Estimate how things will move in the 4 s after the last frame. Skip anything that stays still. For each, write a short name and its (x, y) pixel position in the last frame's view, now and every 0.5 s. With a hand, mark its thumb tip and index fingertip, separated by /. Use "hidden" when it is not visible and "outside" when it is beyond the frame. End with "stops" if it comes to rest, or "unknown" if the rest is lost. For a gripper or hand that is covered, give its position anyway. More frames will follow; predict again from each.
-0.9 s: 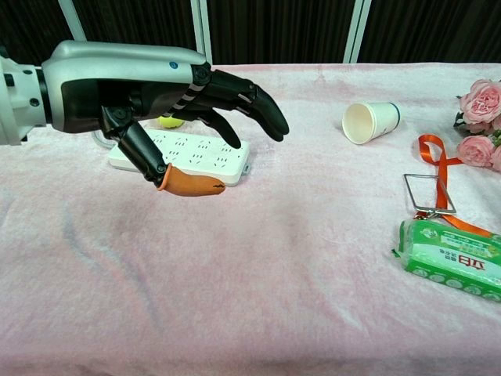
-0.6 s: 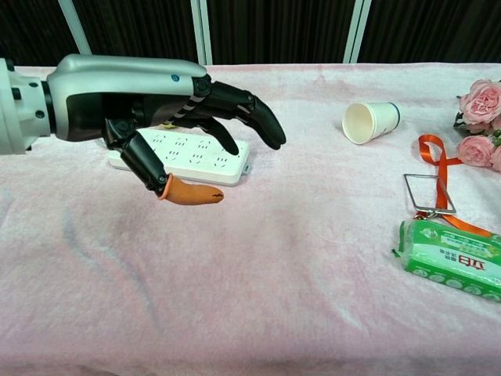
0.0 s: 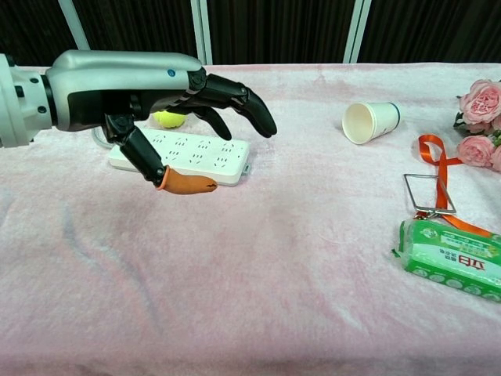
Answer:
five-fingered robot hand: (216, 186)/(275, 132) (179, 150)/(232, 104) (103, 111)/(134, 103) (107, 128)/(138, 117) (108, 141)/(138, 131) (108, 149)/(138, 141) (107, 152)/(136, 144) (100, 110)/(130, 90) outside

